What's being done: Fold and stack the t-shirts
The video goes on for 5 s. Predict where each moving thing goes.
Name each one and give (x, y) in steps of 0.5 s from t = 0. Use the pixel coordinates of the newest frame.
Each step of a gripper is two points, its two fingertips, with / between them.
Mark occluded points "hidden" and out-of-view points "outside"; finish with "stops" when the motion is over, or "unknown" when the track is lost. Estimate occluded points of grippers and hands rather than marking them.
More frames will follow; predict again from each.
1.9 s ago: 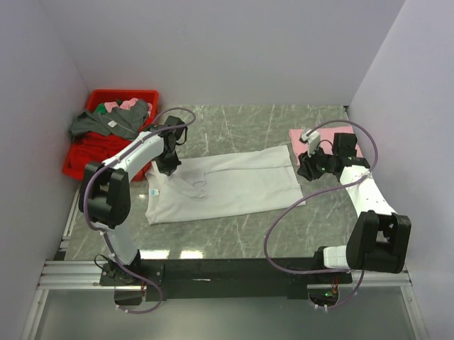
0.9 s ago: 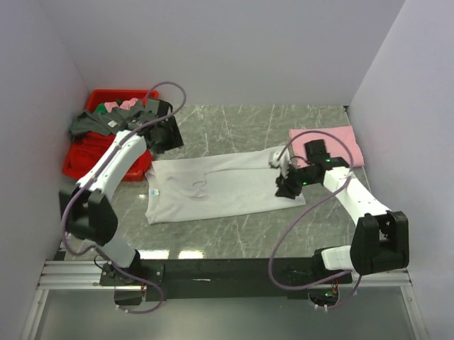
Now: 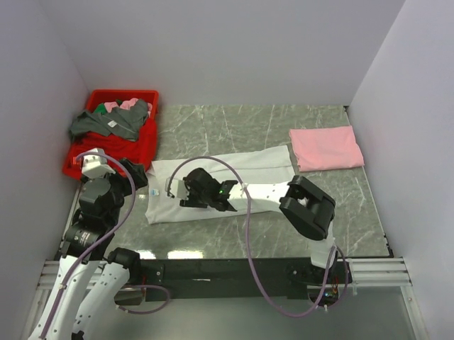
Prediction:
white t-shirt: (223, 186) (223, 186) (223, 186) (223, 186) (223, 186) (223, 186) (223, 186) (224, 190) (226, 199) stops
robot's left gripper: (117, 173)/(142, 164) (116, 173)/(141, 164) (122, 173)/(147, 164) (164, 227)/(175, 211) (160, 226)/(166, 209) (153, 223)/(154, 219) (152, 220)/(152, 219) (152, 219)/(153, 218) (149, 226)/(153, 218) (156, 191)/(172, 177) (171, 166)/(178, 166)
robot's right gripper: (195, 199)/(197, 187) (202, 182)/(203, 181) (212, 185)/(221, 171) (254, 197)/(255, 178) (281, 221)/(280, 201) (291, 222)/(288, 203) (290, 214)/(287, 202) (295, 212)/(295, 212) (295, 235)/(293, 228) (284, 199)/(287, 186) (290, 182)/(297, 174)

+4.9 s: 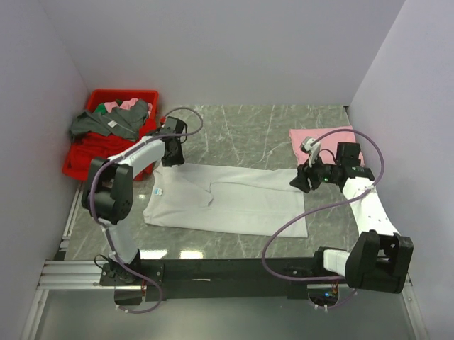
white t-shirt: (226, 200) (226, 200) (225, 199) (224, 198) (222, 197) (226, 183) (228, 179) (228, 179) (229, 180) (234, 186) (239, 192)
robot's left gripper: (172, 165)/(178, 164) (163, 164)/(177, 162) (164, 165)/(173, 157) (168, 168)/(175, 160) (171, 160)/(171, 160) (193, 129)/(193, 129) (195, 96)/(204, 90) (140, 109)/(159, 103) (162, 169)/(176, 163) (173, 188)/(184, 178) (176, 173)/(190, 164)
robot's right gripper: (290, 183)/(297, 174) (292, 182)/(298, 175) (292, 183)/(299, 175) (294, 182)/(300, 175) (295, 182)/(301, 175) (297, 186)/(303, 177) (291, 183)/(299, 177) (290, 177)/(297, 172) (293, 189)/(298, 186) (300, 217)/(301, 217) (279, 174)/(289, 163)

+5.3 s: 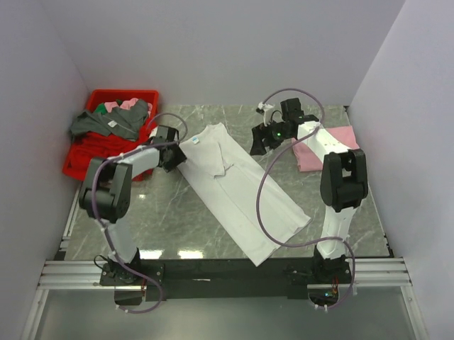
white t-shirt: (239, 192) (237, 188) (231, 177) (231, 177) (231, 177) (231, 177) (230, 177) (227, 178) (226, 174) (223, 161) (222, 154)
robot's left gripper: (175, 167)/(184, 161) (175, 149)/(177, 147) (185, 128)/(188, 126) (155, 112)/(176, 114) (221, 223)/(223, 241) (226, 231)/(228, 247) (224, 235)/(224, 236) (223, 235)/(223, 236) (221, 223)/(221, 224) (205, 177)/(206, 177) (202, 155)/(203, 155)
robot's right gripper: (251, 153)/(262, 146) (250, 149)/(262, 143) (254, 142)/(267, 133) (262, 177)/(265, 158) (281, 225)/(274, 204) (283, 227)/(278, 206) (283, 233)/(276, 214) (273, 228)/(270, 222) (267, 216)/(267, 216) (251, 164)/(251, 164) (246, 148)/(246, 148)

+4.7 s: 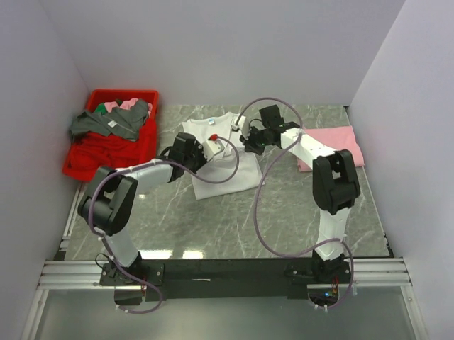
white t-shirt: (222, 156) (222, 152) (221, 151) (221, 151) (221, 151) (221, 151) (220, 155) (225, 173) (231, 186) (228, 171) (226, 162)
robot's left gripper: (204, 161)/(204, 162) (202, 154)/(202, 154) (193, 138)/(206, 152) (193, 132)/(204, 150) (201, 183)/(206, 201) (200, 175)/(204, 187) (201, 183)/(201, 183) (215, 221)/(215, 221) (207, 200)/(207, 200) (197, 159)/(197, 159) (199, 149)/(199, 149)
robot's right gripper: (246, 151)/(246, 151) (245, 143)/(245, 143) (245, 141)/(253, 132) (260, 156)/(262, 142) (257, 186)/(254, 171) (254, 182)/(251, 169) (250, 174)/(250, 174) (265, 202)/(265, 202) (262, 190)/(262, 190) (244, 145)/(244, 145) (247, 142)/(247, 142)

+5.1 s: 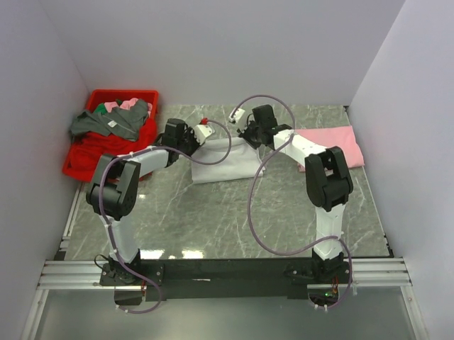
white t-shirt: (226, 161) (226, 155) (226, 154) (226, 155) (224, 157) (239, 155) (269, 147) (293, 142) (302, 138) (310, 134) (312, 133)
robot's left gripper: (199, 146)/(199, 146) (203, 138)/(203, 138) (178, 116)/(197, 124) (148, 134)/(173, 136) (140, 159)/(165, 162) (142, 160)/(166, 163) (144, 159)/(168, 164) stops
robot's right gripper: (248, 141)/(248, 141) (251, 136)/(251, 136) (252, 137)/(265, 129) (252, 151)/(266, 151) (243, 165)/(246, 165) (264, 155)/(264, 155) (289, 139)/(289, 139) (312, 131)/(312, 131) (319, 126)/(319, 126) (326, 121)/(326, 121) (329, 120)/(329, 120)

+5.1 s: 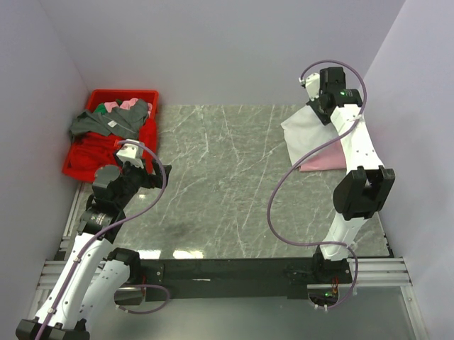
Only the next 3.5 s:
white t-shirt: (312, 133) (312, 132) (315, 131) (319, 133) (323, 137) (325, 139) (325, 141) (326, 143)
robot's right gripper: (329, 119)/(329, 119) (329, 118)/(329, 118) (332, 116)/(332, 116) (342, 117)/(342, 117) (343, 124)/(343, 124) (346, 134)/(353, 129) (330, 133)/(344, 126) (298, 150)/(315, 142)

